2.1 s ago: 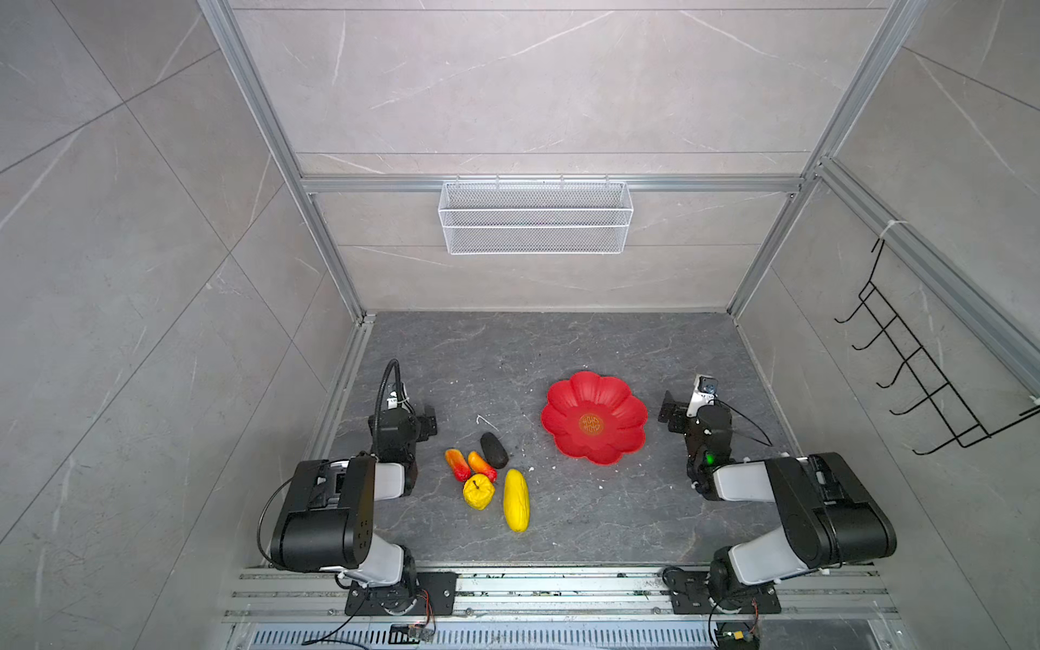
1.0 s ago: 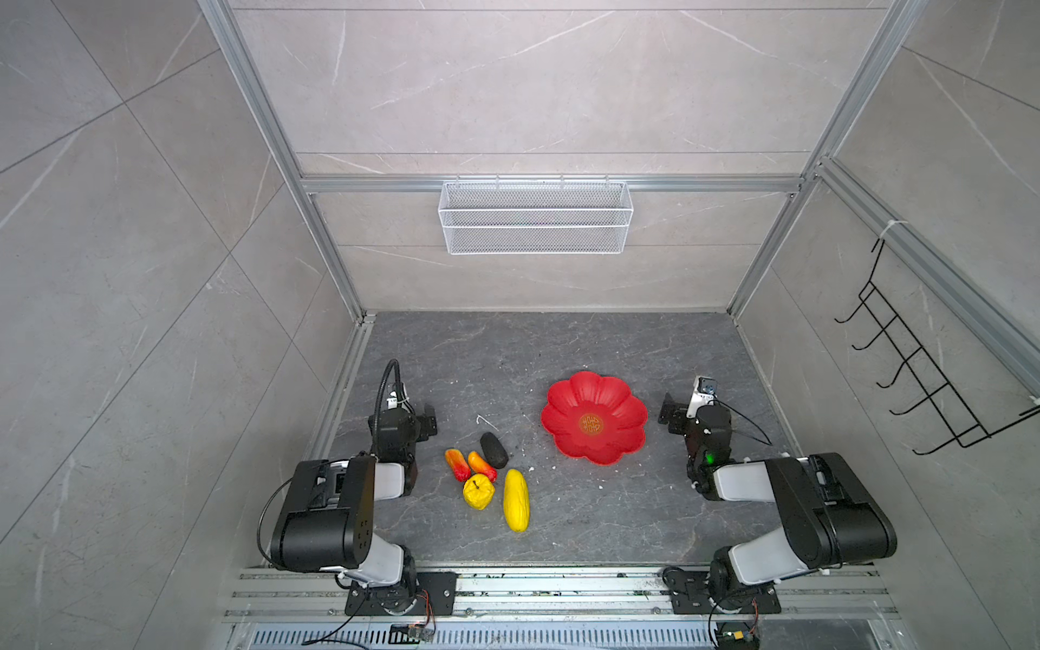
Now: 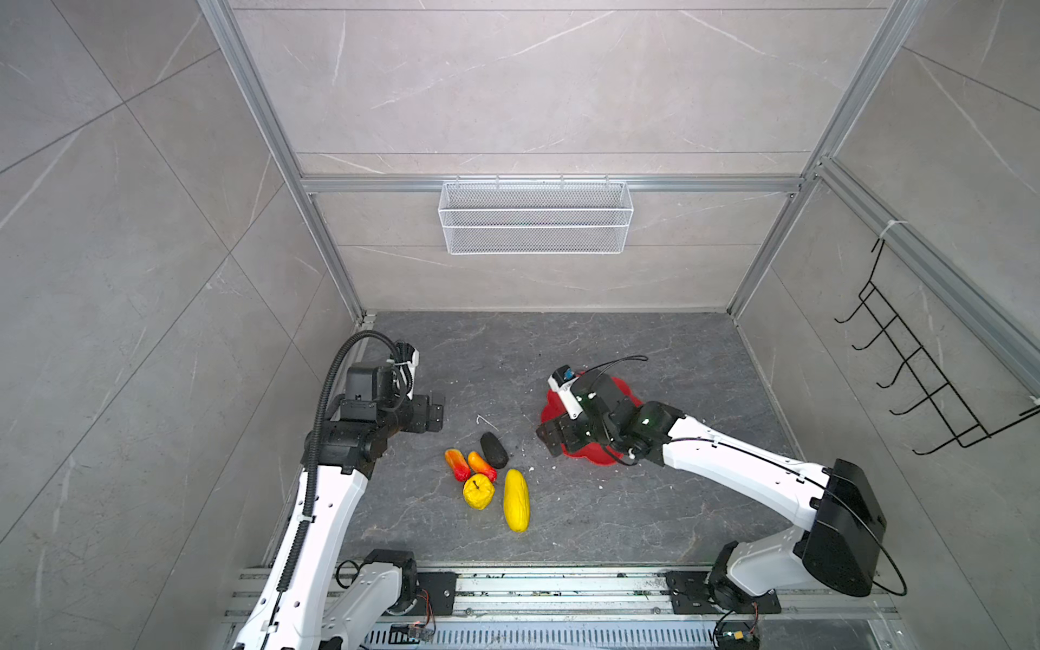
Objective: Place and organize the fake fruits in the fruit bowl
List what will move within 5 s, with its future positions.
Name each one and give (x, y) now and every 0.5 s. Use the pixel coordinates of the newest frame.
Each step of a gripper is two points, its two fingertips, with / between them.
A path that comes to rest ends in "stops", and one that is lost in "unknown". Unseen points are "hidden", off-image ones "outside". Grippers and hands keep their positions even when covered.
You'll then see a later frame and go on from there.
long yellow fruit: (517, 500) (517, 500) (513, 502) (517, 497) (541, 470) (613, 389) (618, 392) (614, 401) stops
right gripper: (554, 453)/(540, 431) (526, 499)/(516, 474) (510, 510)/(516, 488) (508, 509)/(522, 491) (534, 482)/(546, 464) (605, 402)/(618, 384) (612, 404)/(623, 386) (608, 410)/(620, 393) (600, 410)/(612, 392) (582, 403)/(572, 377) (512, 476)/(492, 450)

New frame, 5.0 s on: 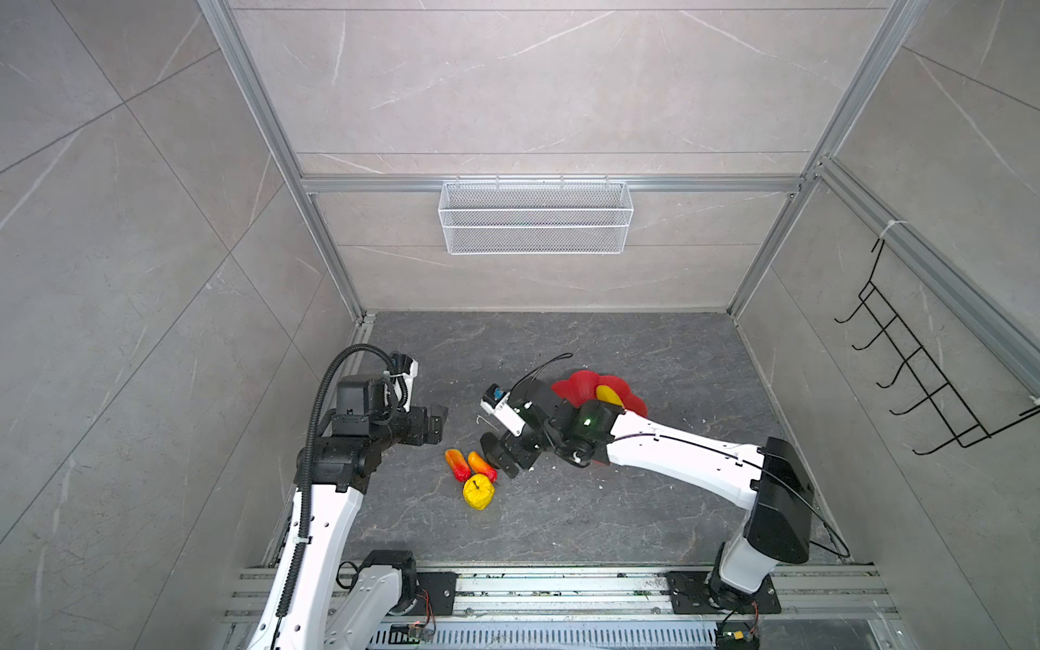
round yellow pear: (478, 491) (478, 491) (478, 491) (479, 486) (508, 434) (564, 397) hidden hidden (589, 400) stops
right gripper: (512, 476)/(492, 450) (484, 525)/(463, 502) (483, 517)/(465, 496) (486, 507)/(470, 487) (520, 458)/(502, 436) (568, 419)/(559, 395) (587, 415)/(584, 391) (584, 412)/(578, 387) (557, 427)/(544, 404) (509, 465)/(497, 446) (494, 466)/(492, 444)

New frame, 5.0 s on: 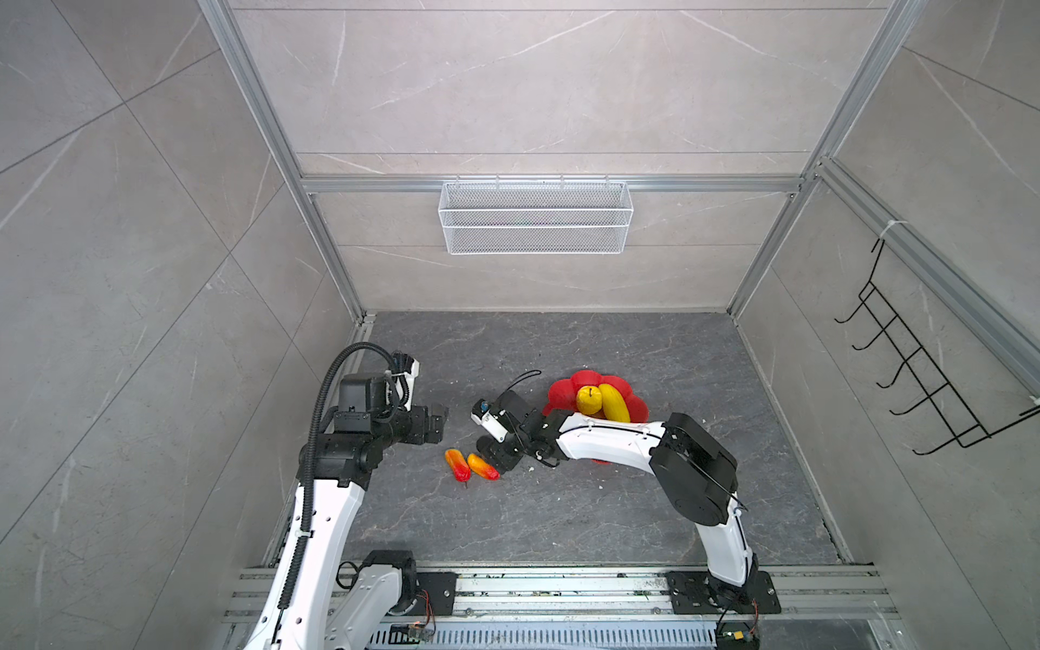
dark avocado: (494, 450) (494, 450) (496, 448) (550, 423) (595, 421) (606, 434) (604, 432) (600, 431) hidden (600, 429) (600, 429)
right gripper: (494, 466)/(492, 444) (492, 463)/(497, 444) (494, 460)/(501, 442) (550, 437)/(554, 417) (593, 436)/(600, 417) (601, 447)/(611, 429) (600, 444)/(608, 425) (603, 437)/(590, 412) (536, 473)/(520, 451) (494, 485)/(483, 465) (490, 477)/(486, 457)

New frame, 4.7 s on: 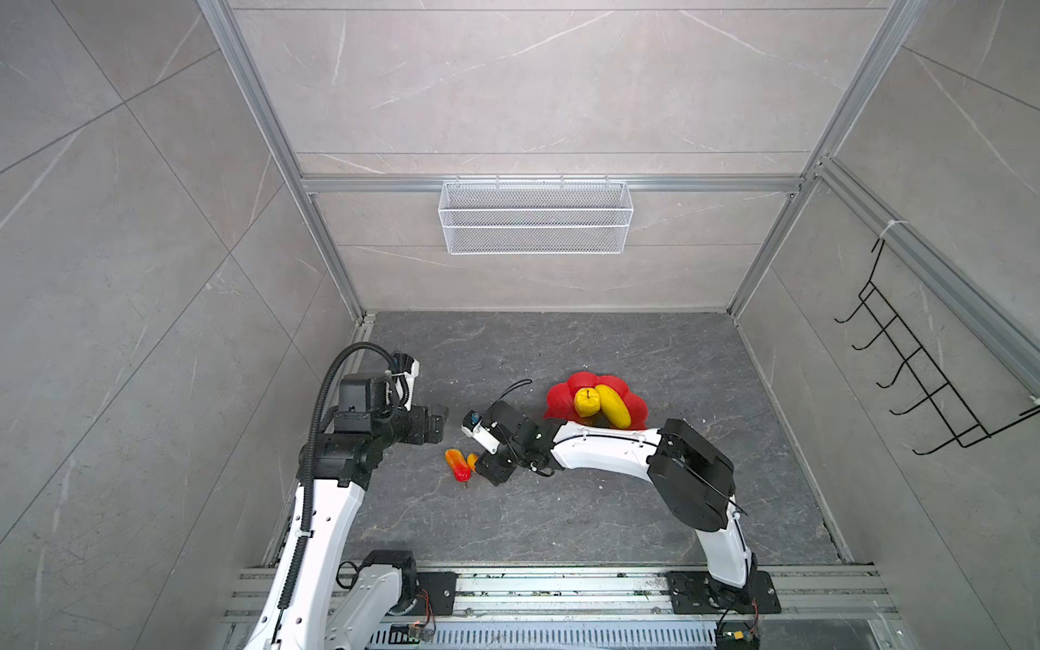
red-orange mango: (483, 466) (486, 459) (494, 450) (561, 426) (583, 423) (583, 431) (583, 435) hidden (583, 435) stops
red-orange mango: (458, 465) (458, 465) (458, 465) (458, 465) (458, 465) (458, 465) (458, 465) (458, 465) (458, 465) (458, 462) (526, 419)
right gripper: (488, 481)/(483, 461) (491, 474)/(489, 455) (498, 466)/(499, 447) (563, 444)/(567, 426) (586, 437)/(586, 417) (586, 436)/(581, 414) (549, 450)/(537, 427) (479, 478)/(464, 454) (457, 482)/(457, 461) (459, 475)/(463, 457) (528, 436)/(532, 417)

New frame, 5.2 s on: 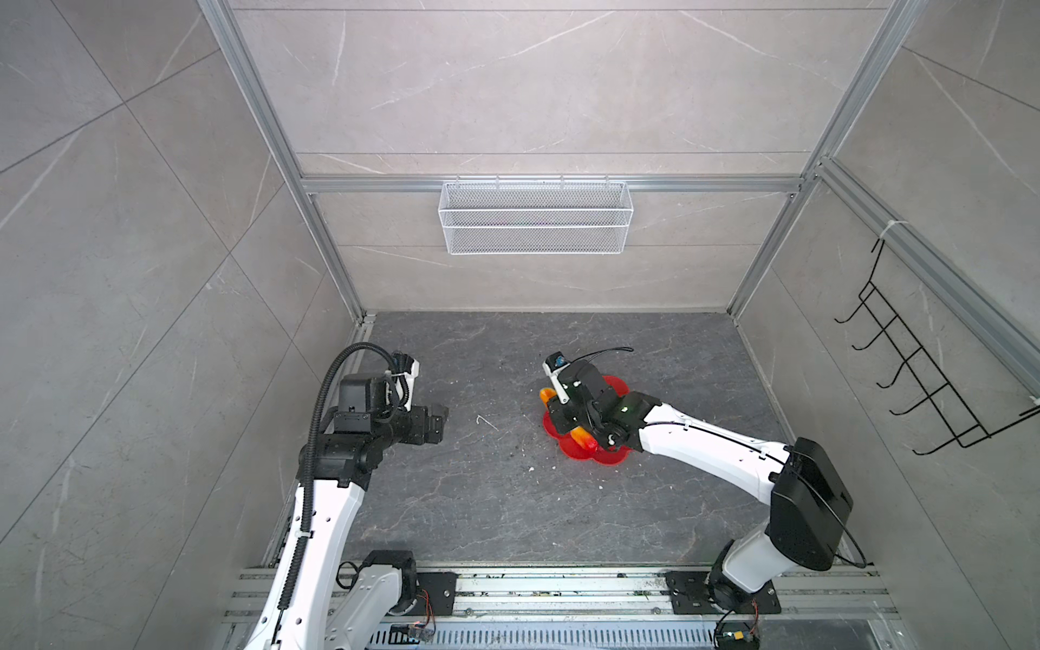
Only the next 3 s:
red-orange mango: (552, 403) (565, 416) stops
right gripper: (554, 421)/(559, 401) (562, 431)/(572, 414) (562, 434)/(570, 413) (625, 425)/(630, 401) (673, 419)/(677, 393) (667, 422)/(672, 399) (661, 418)/(668, 396)

